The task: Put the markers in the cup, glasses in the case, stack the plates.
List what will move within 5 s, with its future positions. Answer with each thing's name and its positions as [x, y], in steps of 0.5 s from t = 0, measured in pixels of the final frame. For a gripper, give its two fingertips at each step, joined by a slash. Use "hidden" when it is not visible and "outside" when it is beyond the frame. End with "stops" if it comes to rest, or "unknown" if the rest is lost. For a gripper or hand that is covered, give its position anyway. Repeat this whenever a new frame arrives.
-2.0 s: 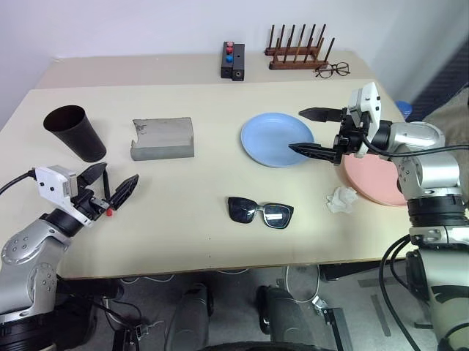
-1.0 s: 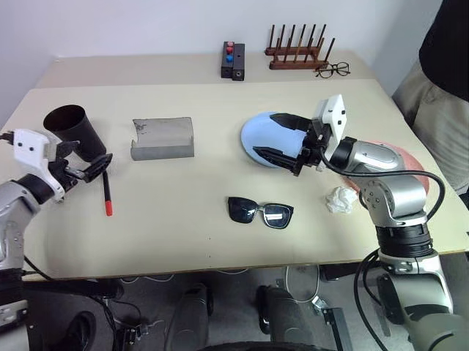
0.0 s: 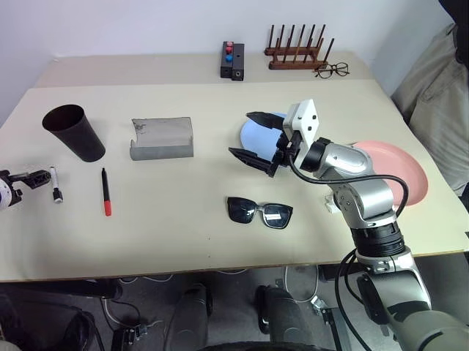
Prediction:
white marker with black cap: [56, 185] [56, 185] [57, 186] [61, 185] [61, 185] [61, 185] [48, 204] [51, 211] [55, 219] [61, 218] [68, 216]
left gripper: [51, 174]/[10, 173] [55, 178]/[22, 189] [56, 188]/[37, 199] [34, 221]/[12, 233] [57, 179]/[21, 192] [75, 189]/[48, 197] [50, 208]/[42, 214] [67, 208]/[46, 211] [83, 208]/[50, 209] [88, 213]/[50, 209] [85, 204]/[71, 204]
right gripper: [228, 148]/[245, 114] [230, 148]/[248, 116] [233, 149]/[251, 116] [236, 148]/[254, 115] [234, 151]/[251, 116] [234, 150]/[253, 116] [237, 149]/[254, 116] [238, 163]/[252, 129] [239, 178]/[249, 142] [240, 186]/[249, 149] [242, 190]/[250, 153]

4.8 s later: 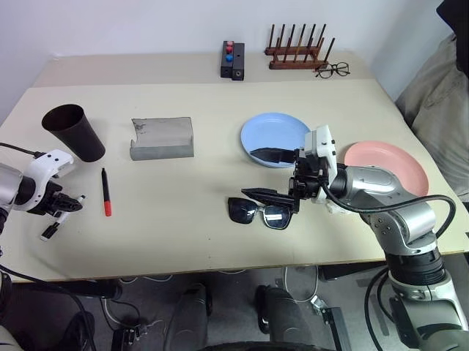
white marker with black cap: [62, 218] [75, 214] [57, 108] [45, 74] hidden hidden hidden hidden hidden hidden hidden
black marker with red cap: [106, 192] [106, 192] [106, 192] [106, 192] [106, 192] [106, 192] [106, 192] [106, 192] [106, 192] [108, 192] [116, 192]
left gripper: [82, 207]/[67, 207] [89, 200]/[75, 200] [59, 92]/[52, 95] [41, 58]/[37, 64] [70, 81]/[39, 79] [104, 91]/[69, 104] [119, 137]/[91, 147] [129, 171]/[96, 176] [130, 177]/[95, 181] [116, 180]/[104, 181] [122, 178]/[114, 181]
right gripper: [241, 190]/[250, 153] [243, 191]/[251, 154] [247, 152]/[260, 119] [251, 137]/[266, 107] [251, 138]/[267, 108] [255, 141]/[270, 110] [262, 153]/[273, 121] [260, 160]/[270, 127] [262, 164]/[272, 132] stops

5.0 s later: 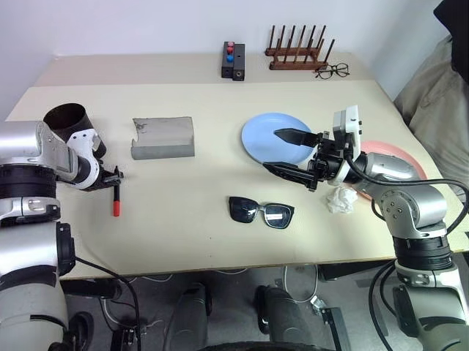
black marker with red cap: [116, 192] [118, 141] [78, 75] [35, 60] [36, 80] hidden hidden hidden hidden hidden hidden
gray glasses case: [163, 139] [163, 139] [163, 139] [163, 139] [163, 139] [163, 139] [163, 139] [163, 140] [162, 149] [161, 164] [161, 179]
left gripper: [122, 178]/[114, 181] [122, 132]/[115, 136] [80, 67]/[74, 71] [36, 52]/[30, 57] [59, 82]/[52, 83] [116, 109]/[105, 99] [174, 135]/[158, 115] [183, 154]/[171, 136] [180, 165]/[174, 154] [177, 183]/[173, 171] [173, 202]/[173, 189]
right gripper: [262, 164]/[273, 132] [263, 160]/[273, 129] [264, 152]/[275, 122] [266, 147]/[277, 118] [270, 148]/[282, 120] [281, 152]/[294, 124] [291, 155]/[306, 129] [294, 159]/[311, 132] [294, 158]/[312, 130] [292, 157]/[309, 129] [289, 156]/[307, 128]

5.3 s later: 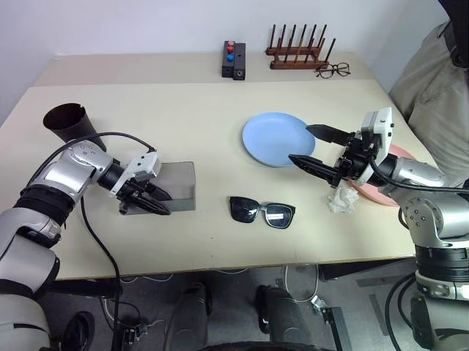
black sunglasses: [260, 213] [262, 213] [268, 213] [265, 209] [251, 193] [237, 176] [202, 171] [181, 183] [160, 195] [163, 196] [164, 197]
left gripper: [171, 214]/[172, 199] [199, 203]/[206, 175] [261, 211]/[271, 182] [258, 225]/[271, 201] [250, 201]/[256, 185] [241, 177]/[242, 168] [210, 173]/[208, 166] [190, 186]/[188, 179] [169, 198]/[167, 192] [170, 206]/[170, 189] [170, 212]/[173, 188]
right gripper: [288, 155]/[306, 127] [313, 192]/[325, 160] [330, 225]/[342, 192] [331, 217]/[347, 185] [326, 211]/[343, 179] [322, 205]/[338, 173] [313, 200]/[327, 168] [303, 196]/[315, 163] [292, 192]/[302, 158] stops

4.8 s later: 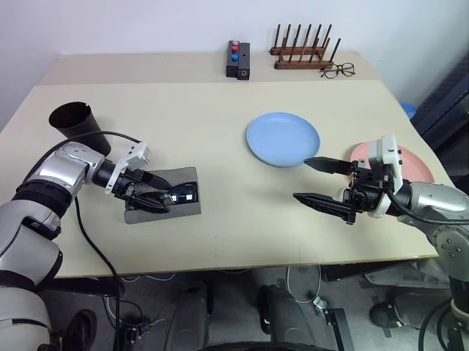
gray glasses case: [163, 195] [163, 195] [163, 195] [163, 195] [163, 198] [163, 203] stops
pink plate: [392, 175] [392, 175] [392, 175] [392, 175] [392, 175] [392, 175] [392, 175] [392, 175] [390, 171] [399, 161] [325, 117]
left gripper: [169, 211]/[172, 188] [170, 212]/[175, 187] [172, 178]/[173, 161] [174, 158]/[173, 152] [171, 169]/[170, 165] [168, 185]/[166, 181] [170, 189]/[169, 184] [185, 142]/[186, 121] [194, 155]/[194, 130] [196, 153]/[192, 124] [184, 140]/[170, 115]
right gripper: [293, 195]/[303, 161] [294, 191]/[305, 158] [292, 188]/[304, 154] [290, 185]/[302, 152] [290, 185]/[302, 151] [290, 186]/[302, 152] [292, 186]/[303, 154] [336, 167]/[361, 144] [372, 202]/[392, 182] [381, 179]/[390, 172] [312, 140]/[319, 135]

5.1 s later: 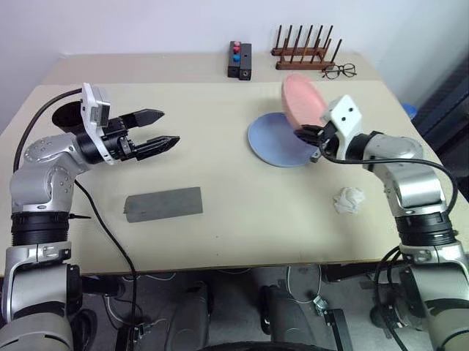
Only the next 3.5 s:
pink plate: [306, 107] [287, 128] [285, 132] [284, 137] [282, 140] stops
crumpled white tissue: [347, 200] [347, 200] [346, 199] [345, 198] [342, 197] [319, 177] [296, 158] [287, 150]
left gripper: [180, 137]/[164, 113] [178, 140]/[162, 116] [182, 150]/[169, 123] [185, 160]/[176, 131] [188, 168]/[181, 137] [184, 164]/[174, 134] [180, 159]/[166, 131] [178, 158]/[162, 131]
right gripper: [294, 132]/[301, 127] [279, 155]/[283, 148] [301, 172]/[308, 164] [324, 189]/[334, 179] [344, 199]/[350, 193] [325, 172]/[339, 162] [307, 146]/[328, 130] [301, 129]/[322, 106]

